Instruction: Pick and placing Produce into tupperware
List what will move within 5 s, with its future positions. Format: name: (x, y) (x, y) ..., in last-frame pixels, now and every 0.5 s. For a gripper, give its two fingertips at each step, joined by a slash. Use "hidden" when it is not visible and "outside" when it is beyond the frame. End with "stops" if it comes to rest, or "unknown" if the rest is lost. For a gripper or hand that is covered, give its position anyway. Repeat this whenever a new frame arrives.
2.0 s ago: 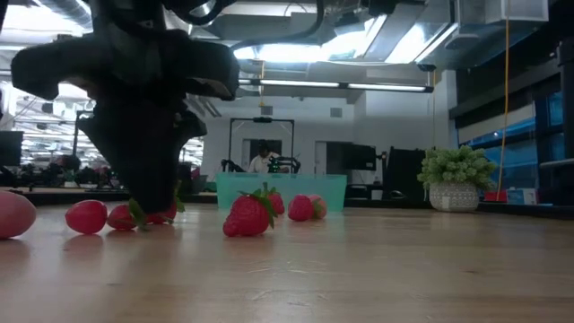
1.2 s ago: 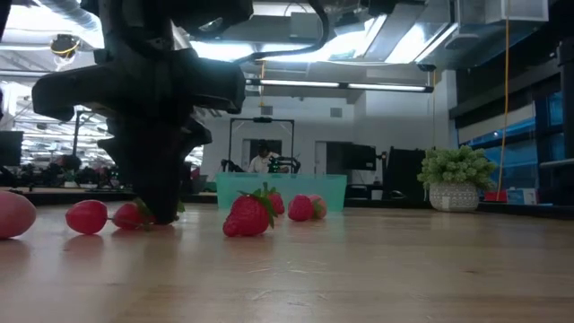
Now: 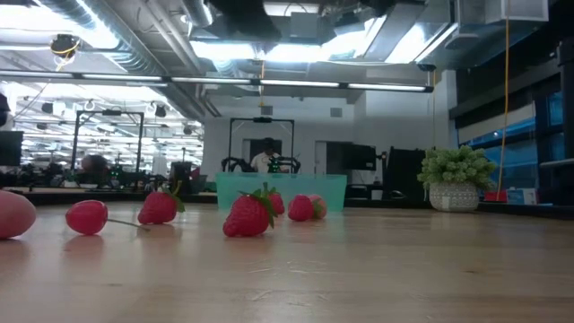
robot's left gripper: (281, 40)/(281, 40) (291, 107)/(291, 107) (283, 154)/(283, 154) (263, 178)/(263, 178) (259, 190)/(259, 190) (259, 198)/(259, 198) (258, 198)/(261, 196) (266, 135)/(270, 131) (228, 63)/(231, 56) (184, 28)/(185, 20) (159, 57)/(159, 52)
robot's right gripper: outside/(380, 16) (412, 3)/(394, 26) (403, 13)/(391, 30) (398, 18)/(389, 32) (394, 18)/(386, 31) (394, 17)/(386, 31) (395, 18)/(386, 31) (400, 18)/(393, 33) (401, 19)/(394, 34) (383, 25)/(380, 41) (362, 100)/(356, 113)

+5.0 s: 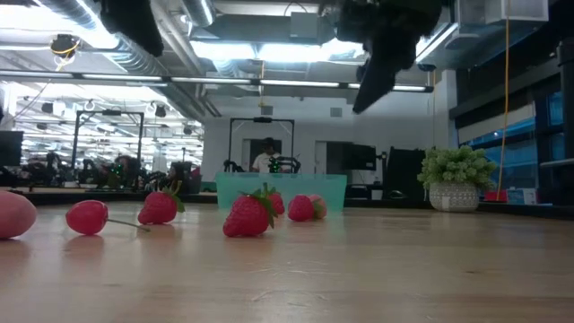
red strawberry: (302, 208) (302, 208) (302, 208) (302, 208) (302, 208) (302, 208) (299, 203) (294, 173) (300, 134) (300, 139) hidden
small pink peach: (314, 206) (314, 206) (314, 206) (314, 206) (317, 207) (333, 208) (343, 208) stops
robot's left gripper: (159, 57)/(159, 52) (158, 99)/(159, 96) (163, 105)/(164, 103) (164, 105)/(164, 103) (167, 104)/(168, 100) (168, 103)/(169, 100) (168, 102)/(168, 101) (168, 102)/(168, 102) (190, 89)/(191, 89) (199, 91)/(202, 91) (200, 100)/(202, 100)
robot's right gripper: (362, 100)/(356, 113) (349, 139)/(342, 149) (317, 172)/(309, 173) (316, 181)/(307, 180) (306, 195)/(296, 194) (302, 223)/(291, 218) (297, 221)/(292, 219) (278, 160)/(276, 162) (289, 91)/(292, 94) (291, 141)/(294, 144) (288, 175)/(291, 177)

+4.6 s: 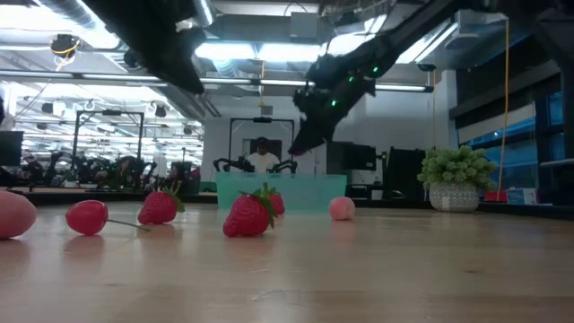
robot's right gripper: (291, 152)/(294, 154) (290, 180)/(293, 182) (301, 192)/(304, 194) (301, 199)/(305, 201) (297, 185)/(304, 189) (324, 135)/(330, 145) (328, 116)/(328, 128) (318, 127)/(315, 138) (306, 116)/(301, 128) (288, 152)/(287, 159) (261, 181)/(272, 183)

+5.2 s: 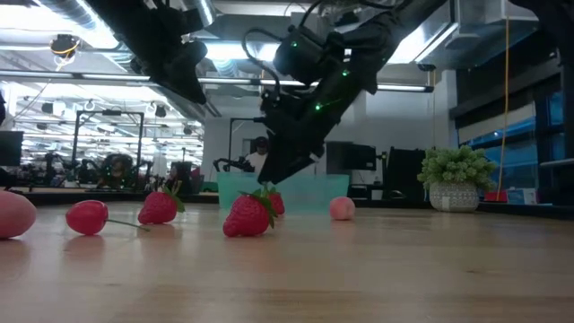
red strawberry: (274, 204) (274, 204) (274, 204) (274, 204) (274, 203) (279, 156) (294, 83) (299, 125) hidden hidden hidden
robot's right gripper: (261, 182)/(273, 183) (274, 200)/(286, 198) (268, 195)/(281, 192) (262, 211)/(276, 206) (268, 214)/(278, 211) (265, 176)/(271, 176) (288, 72)/(293, 76) (287, 134)/(292, 136) (275, 168)/(281, 171) (253, 180)/(262, 184) (256, 191)/(265, 196)

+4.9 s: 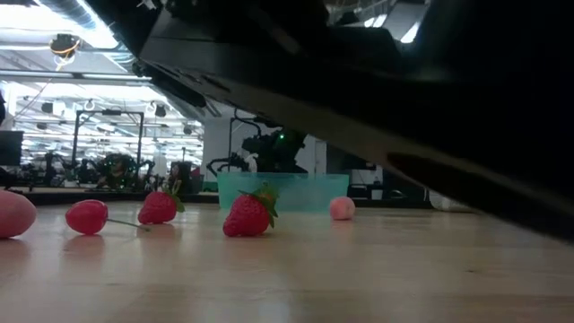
robot's right gripper: (256, 192)/(265, 196) (256, 191)/(267, 196) (261, 171)/(273, 176) (292, 106)/(297, 113) (347, 71)/(348, 81) (392, 71)/(392, 81) (394, 99)/(393, 108) (377, 136)/(378, 144) (367, 143)/(370, 154) (371, 180)/(363, 189) (351, 208)/(339, 207)

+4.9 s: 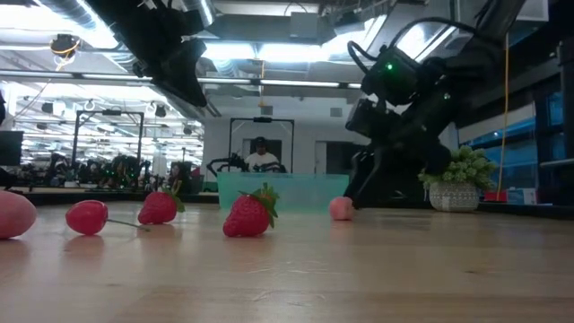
small pink peach: (342, 208) (341, 208) (341, 208) (340, 208) (299, 132) (296, 139) hidden hidden hidden hidden hidden
robot's right gripper: (355, 206)/(342, 206) (345, 209)/(335, 209) (338, 214)/(329, 213) (336, 214)/(332, 215) (290, 137)/(290, 140) (290, 132)/(291, 133) (292, 187)/(296, 188) (293, 196)/(298, 197) (292, 196)/(300, 198) (291, 146)/(297, 150) (293, 109)/(294, 117)

